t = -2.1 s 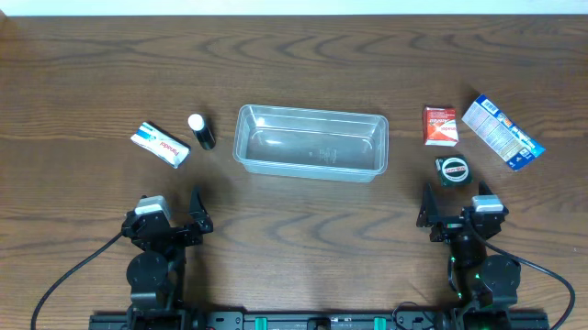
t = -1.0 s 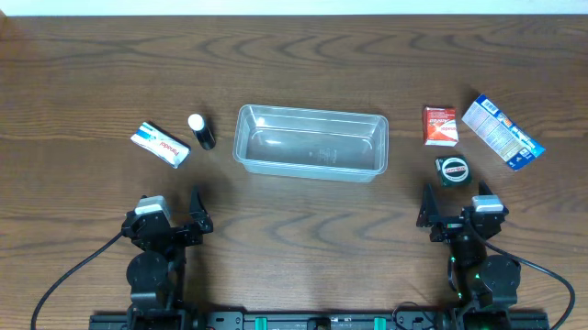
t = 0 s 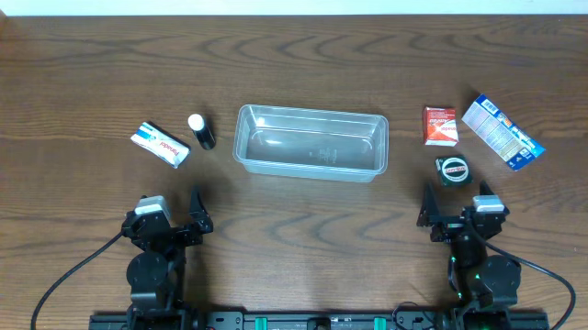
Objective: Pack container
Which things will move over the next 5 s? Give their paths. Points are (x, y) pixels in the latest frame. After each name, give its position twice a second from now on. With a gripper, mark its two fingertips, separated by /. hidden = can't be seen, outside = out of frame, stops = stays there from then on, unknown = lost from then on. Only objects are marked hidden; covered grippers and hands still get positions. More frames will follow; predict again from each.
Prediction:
blue Kool Fever box: (503, 132) (503, 132) (503, 132) (503, 132) (503, 132) (499, 110) (492, 73) (376, 105) (334, 135) (336, 142) (334, 145)
robot's right gripper: (430, 183)/(480, 182) (449, 155)/(506, 153) (455, 89)/(511, 86) (486, 112)/(538, 108) (484, 128)/(531, 125) (508, 126)/(508, 126) (503, 86)/(503, 86) (368, 104)/(368, 104) (340, 135)/(340, 135) (337, 135)/(337, 135) (329, 137)/(329, 137)

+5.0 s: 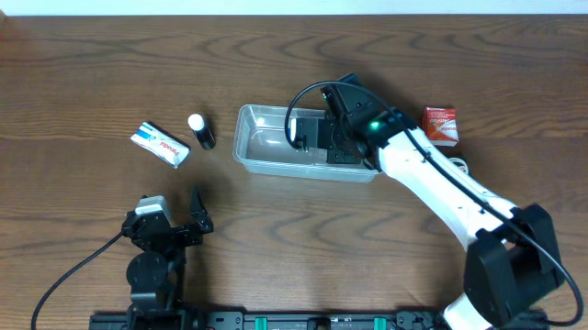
robot's right gripper: (329, 137)/(329, 137) (328, 140)/(328, 140) (337, 137)/(337, 137) (339, 149)/(340, 129) (326, 155)/(328, 132) (328, 144)/(350, 94) (399, 91)/(453, 75) (450, 97)/(496, 101) (428, 113)/(466, 118) (433, 120)/(453, 123) (434, 120)/(452, 123)

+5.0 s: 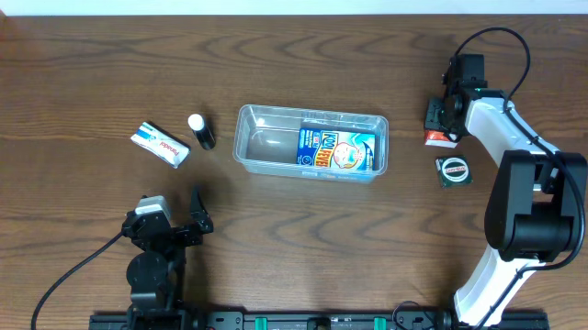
red medicine box: (441, 127) (433, 98) (351, 99) (285, 124) (259, 137) hidden hidden (264, 145) stops
robot's right gripper: (434, 120)/(452, 123) (430, 92)/(450, 95) (348, 88)/(363, 87) (258, 123)/(278, 118) (252, 130)/(274, 127) (258, 131)/(281, 133) (255, 130)/(277, 135) (256, 130)/(282, 132) (371, 120)/(417, 128) (475, 127)/(530, 138) (448, 146)/(494, 150)

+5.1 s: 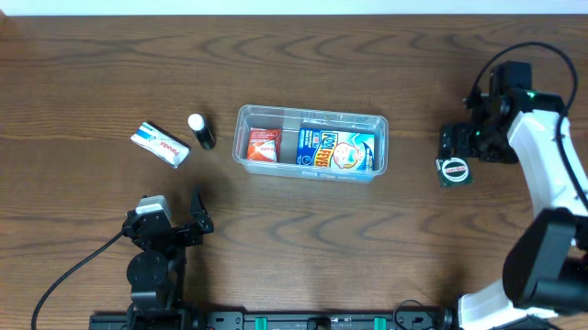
small dark green box with round white label: (453, 171) (453, 171) (453, 171) (453, 171) (453, 171) (447, 151) (441, 132) (429, 99) (331, 95) (287, 115) (270, 131)
robot's right gripper: (442, 152)/(487, 156) (433, 167)/(476, 170) (435, 164)/(477, 165) (432, 172)/(471, 173) (438, 176)/(467, 177) (442, 174)/(466, 175) (432, 157)/(455, 161) (421, 101)/(442, 102) (312, 98)/(332, 91) (258, 125)/(283, 120) (260, 129)/(284, 128)

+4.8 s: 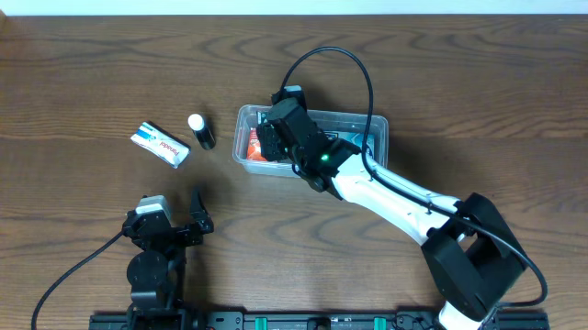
small dark green box with round white label: (272, 128) (267, 134) (263, 138) hidden hidden hidden hidden hidden (259, 147) stops
robot's right gripper: (261, 130)/(285, 127) (255, 136)/(279, 135) (251, 141)/(275, 139) (249, 142)/(274, 140) (247, 142)/(275, 140) (247, 142)/(275, 140) (245, 142)/(275, 137) (335, 90)/(377, 95) (467, 89)/(507, 117) (493, 99)/(530, 132) (493, 99)/(530, 132)

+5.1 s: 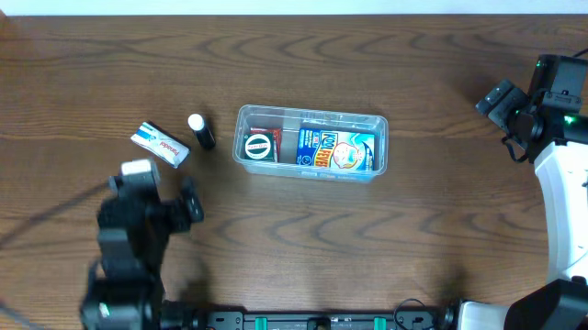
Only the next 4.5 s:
white and blue Panadol box: (160, 145) (160, 145) (160, 145) (160, 145) (160, 145) (160, 145) (160, 145) (158, 149) (157, 152) (166, 122)
robot's left gripper: (135, 183)/(188, 175) (159, 124)/(209, 118) (147, 131)/(194, 116) (136, 144)/(168, 112) (135, 156)/(163, 123) (141, 159)/(171, 131) (144, 162)/(174, 135) (153, 160)/(169, 147) (156, 166)/(168, 156) (151, 131)/(165, 123)

